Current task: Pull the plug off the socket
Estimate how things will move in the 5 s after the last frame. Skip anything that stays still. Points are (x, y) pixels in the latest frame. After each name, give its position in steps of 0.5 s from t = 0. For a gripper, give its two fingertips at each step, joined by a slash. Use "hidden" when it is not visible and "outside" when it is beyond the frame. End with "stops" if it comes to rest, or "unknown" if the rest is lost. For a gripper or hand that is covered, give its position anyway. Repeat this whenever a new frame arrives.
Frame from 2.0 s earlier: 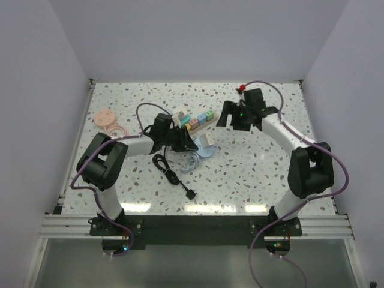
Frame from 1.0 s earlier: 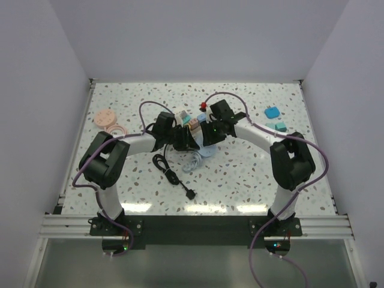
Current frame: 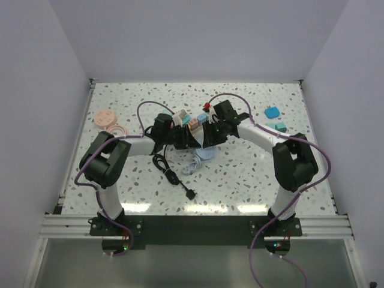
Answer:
round light blue socket: (206, 150) (212, 150) (209, 149) (208, 149) (178, 122) (147, 95) (125, 116) stops
beige power strip with red sockets: (194, 127) (194, 127) (194, 127) (194, 127) (194, 127) (194, 127) (194, 127) (194, 127) (194, 127) (193, 128) (201, 141)
green cube plug: hidden (209, 115) (209, 115) (209, 115) (209, 115) (209, 115) (209, 115) (209, 115) (209, 115) (210, 115) (212, 124)
light blue cube plug: (202, 119) (202, 119) (202, 119) (202, 119) (202, 119) (202, 119) (202, 119) (202, 119) (202, 119) (204, 120) (210, 131)
dusty pink cube plug: (194, 123) (194, 123) (194, 123) (194, 123) (194, 123) (194, 123) (194, 123) (194, 123) (194, 123) (198, 126) (207, 140)
yellow cube plug: (186, 128) hidden (186, 128) (186, 128) (186, 128) (186, 128) (186, 128) (186, 128) (186, 128) (191, 133) (205, 149)
robot's left gripper: (197, 147)/(200, 146) (202, 146)/(205, 146) (199, 148)/(202, 147) (198, 148)/(202, 147) (197, 141)/(201, 140) (142, 98)/(145, 95) (119, 120)/(122, 116) (113, 125)/(124, 113) (121, 116)/(133, 106) (135, 120)/(147, 113) (167, 126)/(180, 125)
robot's right gripper: (203, 147)/(208, 145) (211, 145)/(216, 144) (215, 135)/(221, 134) (254, 110)/(259, 114) (261, 108)/(265, 114) (257, 104)/(268, 118) (238, 99)/(252, 111) (214, 101)/(229, 112) (204, 107)/(216, 118) (207, 115)/(209, 118) (208, 122)/(212, 124)

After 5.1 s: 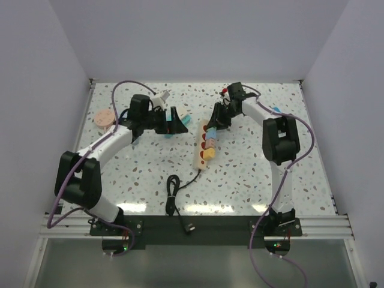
beige power strip with red sockets: (203, 145) (203, 155) (203, 157) (203, 157) (205, 156) (206, 154) (206, 152) (206, 150) (204, 149) (189, 147) (192, 149)
green cube plug: (212, 127) (209, 137) (209, 140) (211, 140) (215, 139) (218, 138) (218, 136) (218, 134) (220, 133) (228, 120) (249, 108)
light blue cube plug: (211, 134) (210, 145) (210, 147) (212, 147) (214, 146) (216, 145) (216, 144) (216, 142) (214, 143) (199, 138) (202, 140)
dusty pink cube plug: (210, 143) (211, 154) (211, 156) (211, 156) (212, 156) (214, 155) (214, 154) (214, 153) (211, 153) (196, 147) (200, 149)
yellow cube plug: (209, 154) (211, 164) (211, 167) (211, 167) (211, 167) (211, 166) (211, 165) (210, 163) (208, 163) (194, 157) (198, 159)
robot's left gripper: (174, 130)/(187, 130) (186, 148)/(200, 150) (194, 147)/(204, 147) (199, 147)/(205, 147) (200, 147)/(206, 146) (204, 145)/(209, 144) (202, 146)/(207, 145) (204, 140)/(209, 139) (205, 140)/(210, 139) (188, 137)/(192, 136) (194, 138)/(199, 137)
robot's right gripper: (207, 129)/(211, 130) (205, 137)/(208, 139) (204, 140)/(207, 141) (205, 139)/(209, 141) (211, 138)/(214, 140) (215, 137)/(219, 138) (212, 138)/(216, 140) (215, 132)/(219, 134) (216, 133)/(220, 135) (222, 121)/(225, 122) (255, 106)/(259, 110)

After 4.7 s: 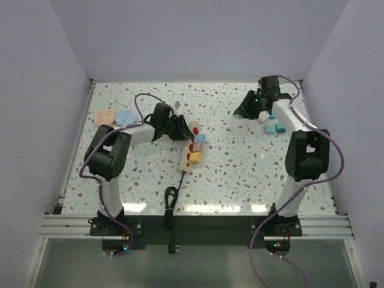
green cube plug: (238, 115) (258, 103) (259, 104) hidden (258, 104) (258, 104) hidden (258, 104) hidden hidden hidden
light blue cube plug: (200, 139) (205, 142) (206, 143) (206, 143) (206, 143) (205, 143) (213, 135) (245, 107) (259, 101) (250, 104) hidden
dusty pink cube plug: (197, 147) (202, 151) (203, 152) (203, 152) (203, 152) (203, 151) (200, 150) stops
yellow cube plug: (195, 157) (200, 161) (201, 162) (201, 162) (201, 162) (201, 161) (198, 160) stops
robot's right gripper: (236, 113)/(240, 116) (260, 98)/(262, 102) (263, 96)/(269, 108) (231, 107)/(242, 114) (204, 137)/(214, 140) (201, 144)/(205, 145) (207, 137)/(211, 139) (240, 107)/(244, 110) (256, 99)/(259, 103) (259, 95)/(266, 108) (226, 104)/(239, 111)

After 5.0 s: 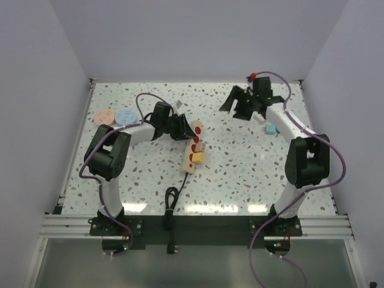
beige power strip with red sockets: (193, 147) (193, 147) (193, 146) (193, 146) (193, 145) (201, 135) (207, 129) (207, 132) (197, 136) (194, 135) (194, 135)
dusty pink cube plug: (200, 147) (200, 147) (201, 146) (201, 146) (201, 146) (209, 136) (215, 130) (217, 133) (237, 122) (259, 108) (264, 105)
yellow cube plug: (198, 158) (198, 158) (200, 157) (200, 157) (200, 156) (208, 147) (214, 140) (213, 143) (203, 146) stops
robot's left gripper: (191, 137)/(196, 136) (191, 137)/(196, 135) (191, 137)/(196, 135) (192, 141)/(201, 138) (194, 141)/(199, 139) (202, 132)/(207, 131) (206, 124)/(210, 122) (207, 126)/(211, 124) (193, 134)/(198, 131) stops
robot's right gripper: (221, 110)/(233, 116) (198, 142)/(210, 145) (196, 148)/(200, 149) (195, 148)/(199, 149) (196, 147)/(200, 148) (208, 138)/(211, 140) (212, 130)/(216, 131) (212, 133)/(216, 133) (232, 119)/(236, 120) (261, 106)/(264, 110) (259, 98)/(266, 110)

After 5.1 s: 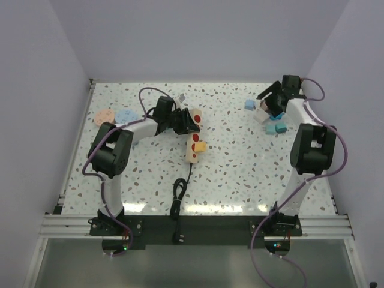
beige power strip with red sockets: (194, 136) (195, 136) (196, 137) (197, 137) (199, 133) (206, 127) (212, 124) (197, 132) (177, 116) (134, 113) (128, 120)
yellow cube plug: (200, 147) (202, 146) (203, 148) (203, 149) (205, 144) (213, 139) (218, 136) (231, 121) (251, 113) (260, 102) (259, 104)
robot's left gripper: (195, 132)/(199, 130) (196, 132)/(201, 130) (197, 133)/(202, 131) (197, 136)/(204, 133) (202, 140)/(206, 138) (208, 133)/(212, 131) (213, 130)/(217, 128) (197, 138)/(202, 136) (178, 112)/(182, 110) (135, 122)/(140, 118) (129, 126)/(136, 121)
robot's right gripper: (257, 99)/(266, 110) (207, 135)/(219, 138) (198, 149)/(205, 149) (198, 151)/(203, 151) (200, 144)/(205, 145) (210, 138)/(215, 139) (214, 136)/(219, 136) (228, 119)/(234, 120) (251, 111)/(256, 114) (257, 97)/(261, 101) (254, 94)/(264, 106)

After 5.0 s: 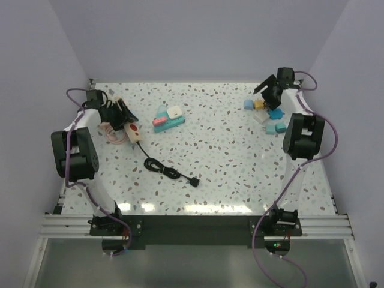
beige power strip with red sockets: (127, 121) (125, 124) (121, 129) stops
teal triangular socket: (167, 120) (167, 120) (167, 120) (167, 120) (167, 120) (167, 118) (181, 122) (197, 129) stops
flat white plug: (175, 112) (175, 112) (175, 112) (175, 112) (175, 112) (173, 106) hidden hidden hidden (194, 114) (194, 114)
flat bright pink plug: (160, 121) (160, 121) (160, 121) (160, 121) hidden hidden hidden hidden hidden (196, 127) (199, 128)
robot's left gripper: (129, 126)/(137, 120) (121, 126)/(134, 116) (119, 124)/(133, 114) (146, 116)/(162, 113) (152, 115)/(168, 121) (159, 121)/(161, 123) (181, 131)/(184, 131) (197, 147)/(211, 146) (185, 132)/(203, 128) (156, 127)/(173, 119) (162, 131)/(178, 123)
robot's right gripper: (255, 93)/(264, 105) (218, 97)/(231, 105) (172, 105)/(185, 115) (177, 114)/(189, 126) (198, 132)/(210, 144) (203, 130)/(215, 142) (205, 130)/(219, 140) (214, 132)/(230, 140) (211, 120)/(227, 125) (186, 124)/(203, 124) (197, 130)/(202, 130)

